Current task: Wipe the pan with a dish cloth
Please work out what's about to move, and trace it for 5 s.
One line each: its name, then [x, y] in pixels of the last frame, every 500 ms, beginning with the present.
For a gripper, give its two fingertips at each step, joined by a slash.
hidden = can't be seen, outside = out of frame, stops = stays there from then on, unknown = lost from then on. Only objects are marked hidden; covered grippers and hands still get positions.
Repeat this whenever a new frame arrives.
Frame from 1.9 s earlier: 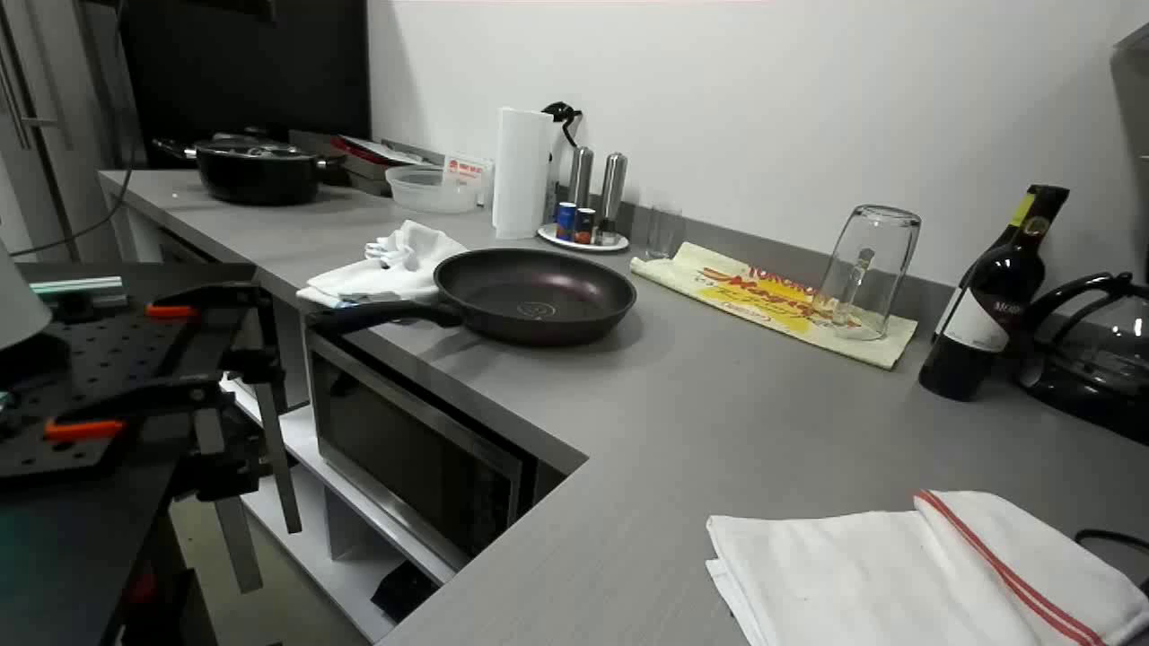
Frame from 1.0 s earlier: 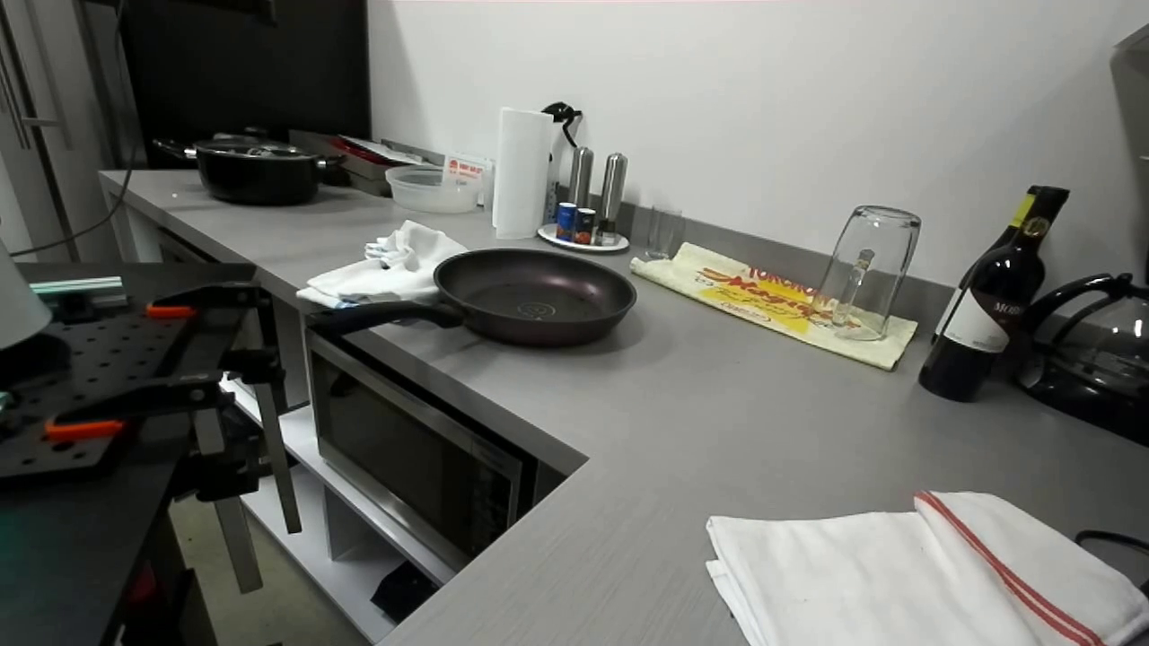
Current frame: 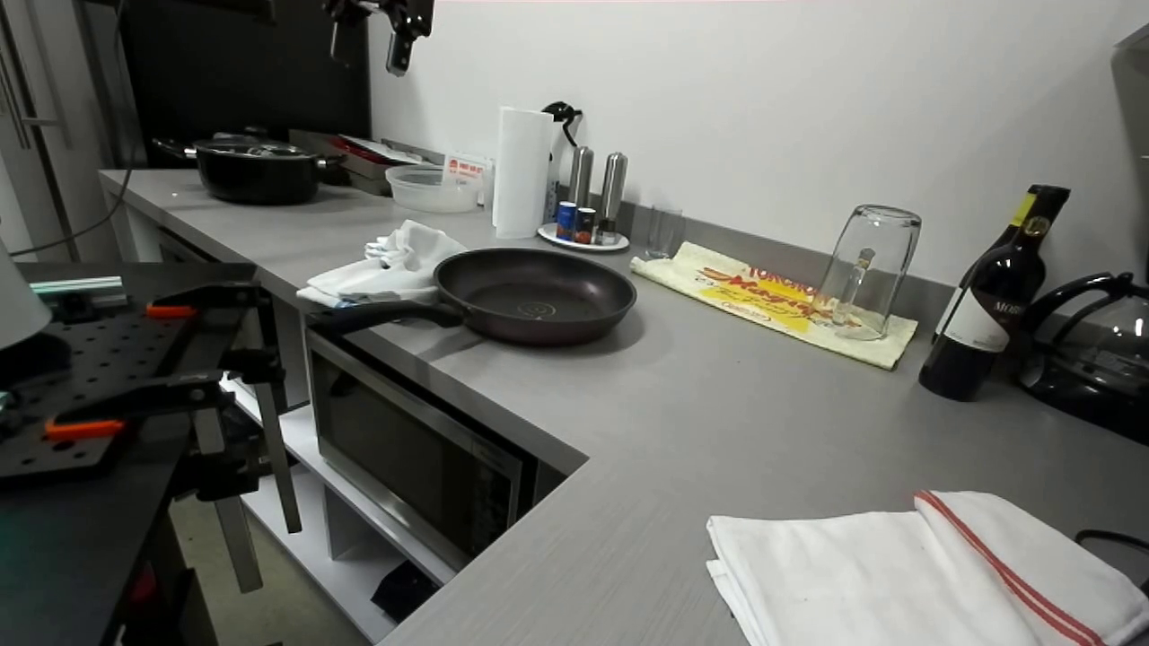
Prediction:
gripper: [397, 77]/[346, 67] [378, 81]/[330, 65] [343, 66]/[294, 47] [352, 103]/[302, 87] [369, 145]/[323, 129] [373, 149]/[327, 132] [398, 173]/[360, 155] [411, 193]/[376, 173] [417, 226]/[380, 208] [434, 245]/[399, 229] [430, 259]/[399, 243]

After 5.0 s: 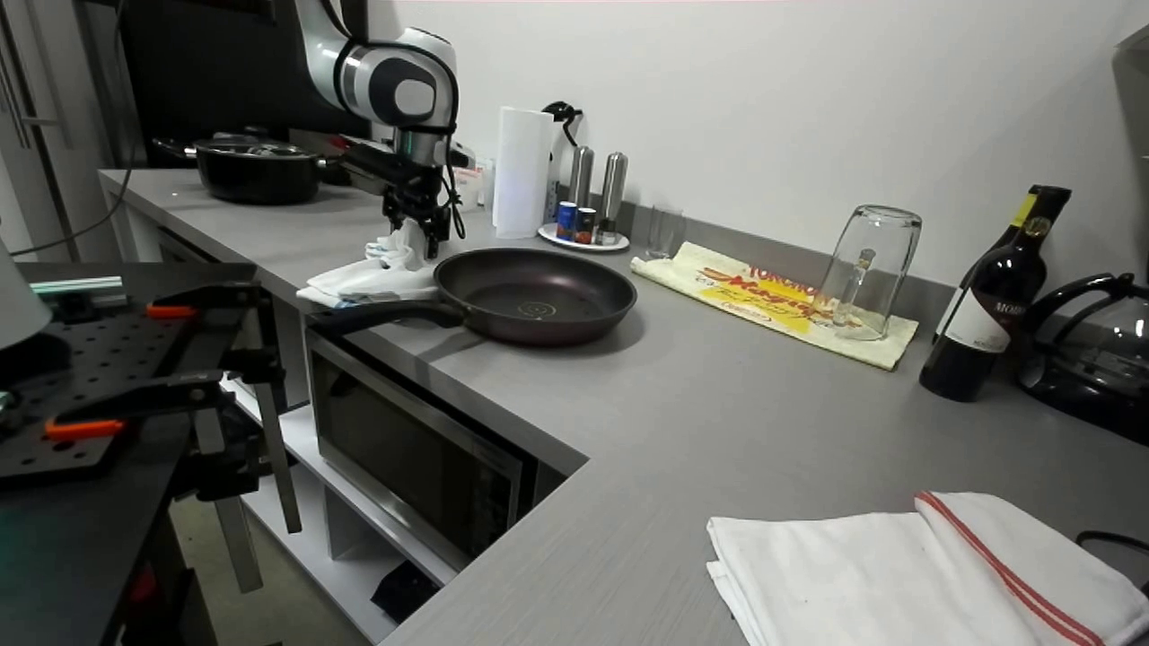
crumpled white dish cloth: [413, 248] [424, 232] [435, 216] [450, 197] [503, 195] [546, 231] [570, 269] [589, 282] [602, 291] [603, 297] [602, 301]
gripper: [430, 259]/[399, 243] [408, 259]/[396, 252] [404, 244]/[400, 242] [447, 191]/[442, 189] [499, 181]/[494, 179] [544, 222]/[539, 221] [564, 262]/[558, 262] [584, 274]/[577, 275] [601, 289]/[595, 291] [603, 303]/[597, 305] [603, 312]/[597, 315]

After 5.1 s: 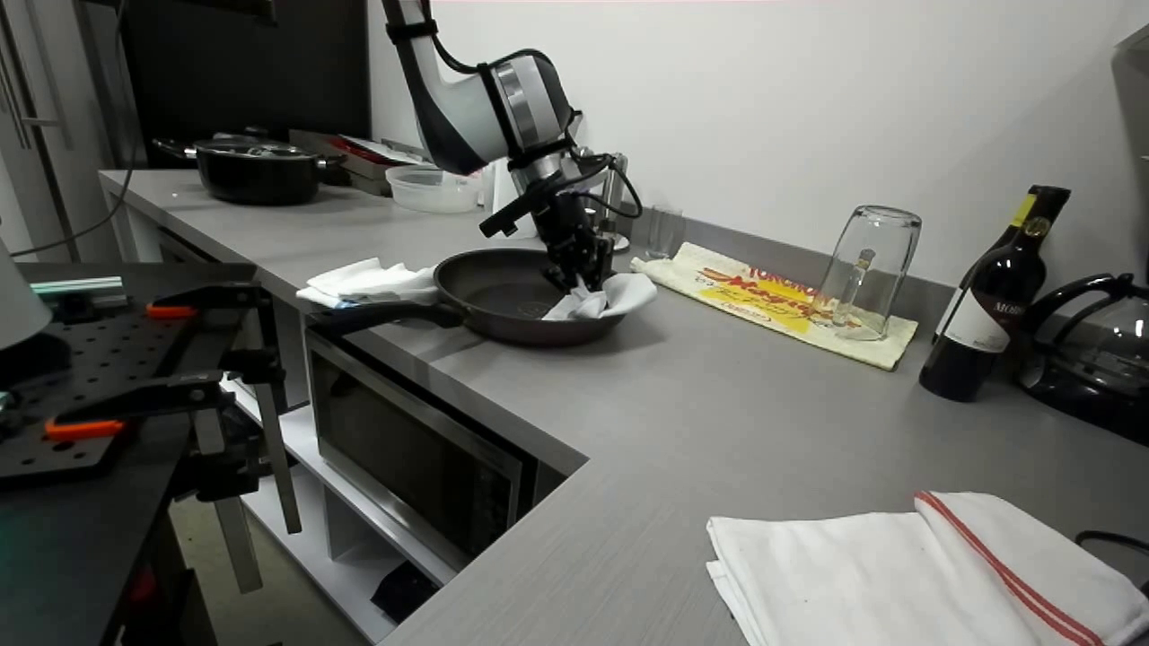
crumpled white dish cloth: [601, 301] [588, 303] [574, 303] [540, 297] [517, 288] [498, 278] [485, 270] [486, 235] [460, 192] [426, 204] [409, 221]
gripper: [602, 314]/[596, 316] [590, 326]/[584, 328] [573, 320]/[567, 321] [536, 304]/[531, 303] [506, 294]/[502, 292] [483, 287]/[481, 284] [472, 282]/[471, 278] [490, 234]/[488, 230] [445, 176]/[443, 173] [385, 187]/[381, 183] [425, 223]/[421, 220]

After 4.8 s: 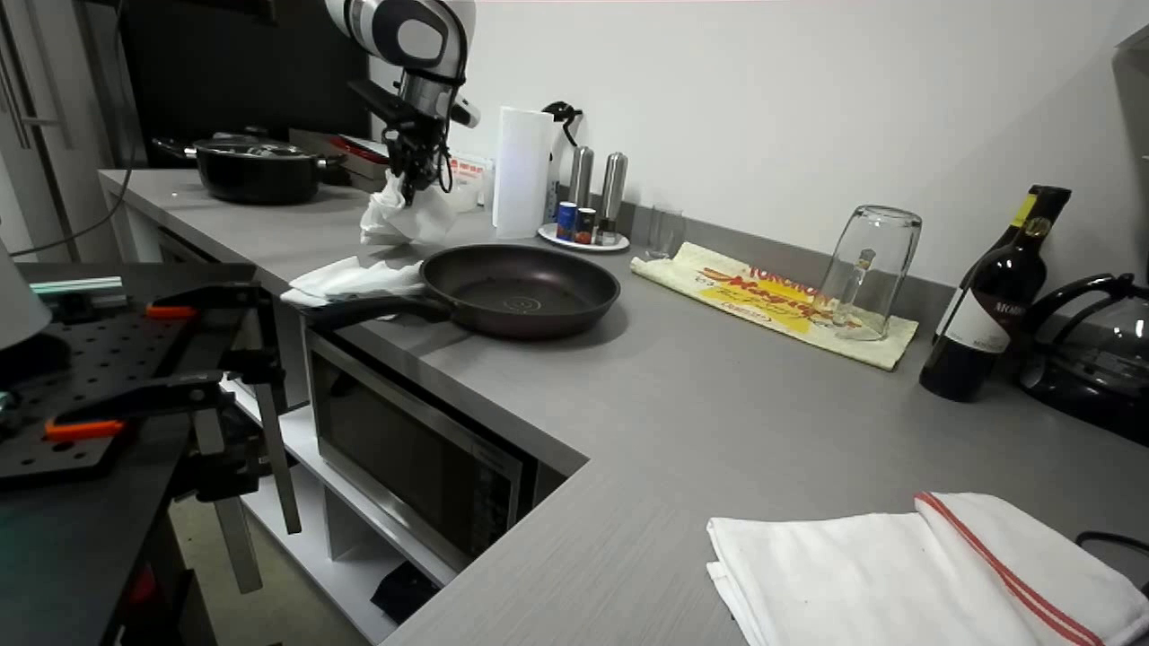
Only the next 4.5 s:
crumpled white dish cloth: [406, 212] [415, 235] [419, 247] stops
gripper: [404, 206]/[400, 203] [440, 243]/[436, 240] [439, 247]/[431, 241] [426, 240]/[402, 224] [423, 213]/[392, 199] [479, 185]/[445, 180] [506, 176]/[472, 172] [511, 135]/[471, 129] [501, 112]/[459, 107] unknown

